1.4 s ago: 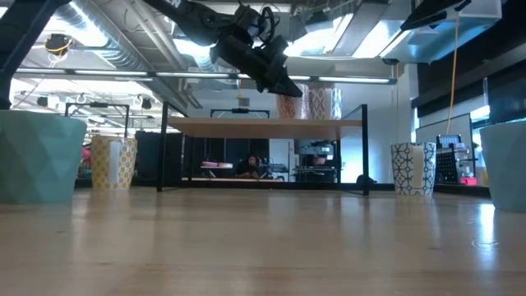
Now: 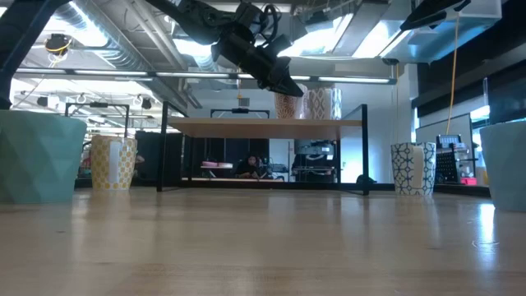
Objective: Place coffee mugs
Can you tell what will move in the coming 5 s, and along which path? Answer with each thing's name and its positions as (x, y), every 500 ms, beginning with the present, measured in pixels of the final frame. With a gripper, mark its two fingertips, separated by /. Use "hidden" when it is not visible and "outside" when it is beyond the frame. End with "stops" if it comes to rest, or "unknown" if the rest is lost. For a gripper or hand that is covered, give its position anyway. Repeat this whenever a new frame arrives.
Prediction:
robot's left gripper: (301, 95)/(303, 95) (299, 97)/(302, 95) (291, 89)/(295, 88) (285, 35)/(289, 29) (245, 0)/outside (166, 41)/(170, 34) (111, 101)/(120, 93) (93, 143)/(104, 141) (105, 157)/(115, 158) (115, 162)/(126, 163) (121, 159)/(129, 160)
robot's right gripper: (407, 20)/(401, 28) (407, 20)/(401, 28) (407, 20)/(401, 29) (407, 20)/(401, 29) (407, 20)/(402, 29) (403, 27)/(400, 35) (391, 49)/(390, 55) stops

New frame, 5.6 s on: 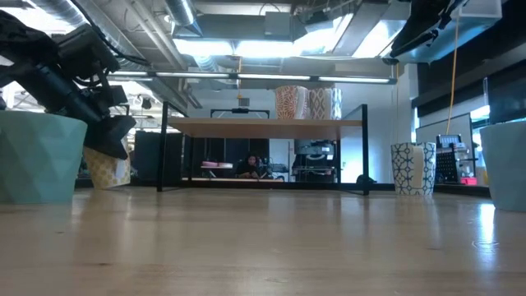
yellow patterned mug: (107, 162) (113, 155) (119, 148) (130, 135) (162, 94) (193, 53) (218, 46) (236, 69) (251, 99) (253, 100) (256, 101)
robot's left gripper: (121, 162)/(122, 162) (129, 155)/(130, 155) (128, 139)/(128, 139) (139, 117)/(139, 117) (153, 82)/(153, 81) (200, 23)/(200, 22) (230, 19)/(230, 18) (247, 70)/(247, 70) (257, 98)/(257, 98) stops

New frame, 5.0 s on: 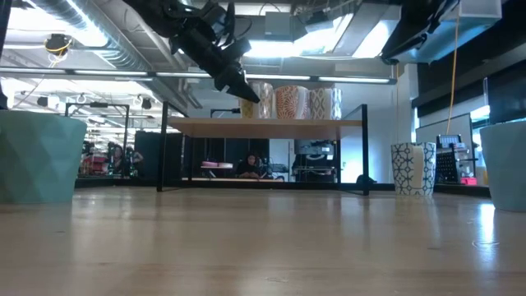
robot's left gripper: (259, 100)/(259, 101) (259, 100)/(259, 101) (263, 104)/(263, 105) (262, 100)/(262, 101) (257, 100)/(258, 103) (251, 102)/(252, 106) (241, 48)/(244, 47) (225, 41)/(227, 37) (224, 38)/(225, 34) stops
robot's right gripper: (381, 53)/(380, 59) (380, 54)/(379, 60) (381, 53)/(380, 60) (381, 53)/(380, 60) (381, 53)/(380, 60) (381, 53)/(380, 59) (381, 52)/(380, 60) (402, 87)/(413, 93) (403, 126)/(412, 130) (398, 141)/(407, 145) (408, 152)/(412, 153)

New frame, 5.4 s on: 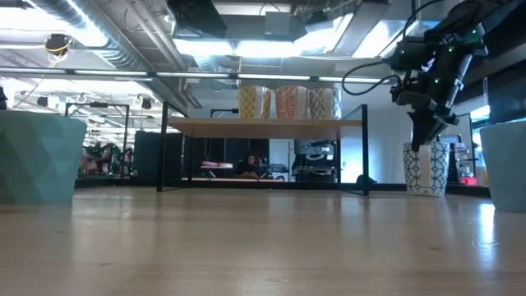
blue floral patterned mug: (426, 169) (427, 139) (414, 129) (361, 140) (330, 158) (320, 163) (320, 164) (320, 164) (320, 164) (319, 164) (315, 164)
robot's left gripper: (224, 37)/(225, 32) (224, 36)/(225, 32) (224, 37)/(225, 32) (225, 35)/(226, 30) (225, 35)/(227, 30) (225, 35)/(227, 30) (242, 35)/(247, 28) (298, 61)/(310, 48) (336, 112)/(358, 100) (337, 152)/(359, 145) (326, 156)/(348, 151)
robot's right gripper: (411, 150)/(412, 150) (415, 116)/(415, 116) (409, 100)/(409, 100) (360, 112)/(360, 112) (325, 137)/(325, 137) (316, 136)/(316, 139) (342, 49)/(337, 59) (409, 63)/(402, 72) (421, 66)/(410, 73) (443, 83)/(429, 88) (447, 85)/(432, 90)

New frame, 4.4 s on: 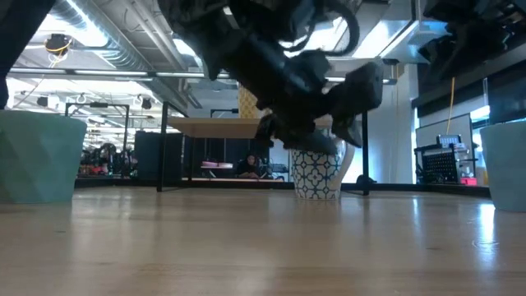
blue floral patterned mug: (320, 164) (315, 164) (315, 164) (315, 164) (315, 164) (313, 164) (324, 125) (319, 56) (310, 27) (308, 32) (314, 31)
robot's left gripper: (338, 150)/(360, 143) (330, 157)/(351, 152) (336, 151)/(360, 142) (331, 86)/(349, 80) (315, 125)/(324, 122) (315, 144)/(317, 144) (320, 127)/(320, 126) (330, 11)/(330, 11) outside stops
robot's right gripper: (440, 80)/(426, 86) (446, 85)/(431, 90) (441, 84)/(426, 87) (429, 80)/(416, 84) (424, 81)/(414, 86) (417, 74)/(409, 82) (402, 64)/(395, 76) outside/(355, 27) outside/(346, 11) outside/(323, 15) outside

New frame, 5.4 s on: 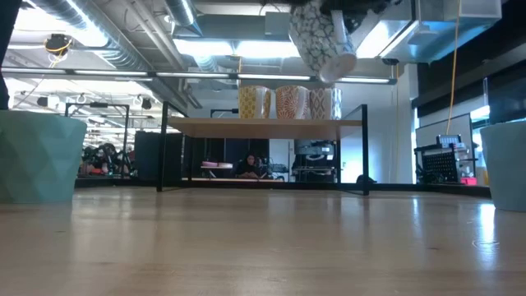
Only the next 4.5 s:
blue floral patterned mug: (323, 40) (317, 31) (314, 46) (307, 121) (291, 152) (285, 162) stops
robot's left gripper: (306, 3)/outside outside outside (285, 3)/outside (270, 18)/(275, 4) (269, 21)/(274, 9) (269, 23)/(274, 11) (274, 42)/(281, 30) (271, 102)/(278, 91) (281, 156)/(289, 154)
robot's right gripper: (322, 4)/(322, 4) (313, 6)/(313, 6) (310, 18)/(310, 18) (297, 96)/(297, 96) (275, 139)/(275, 139) (278, 154)/(277, 155) (306, 151)/(302, 154) (332, 142)/(325, 145) (348, 120)/(339, 124) (332, 132)/(328, 132)

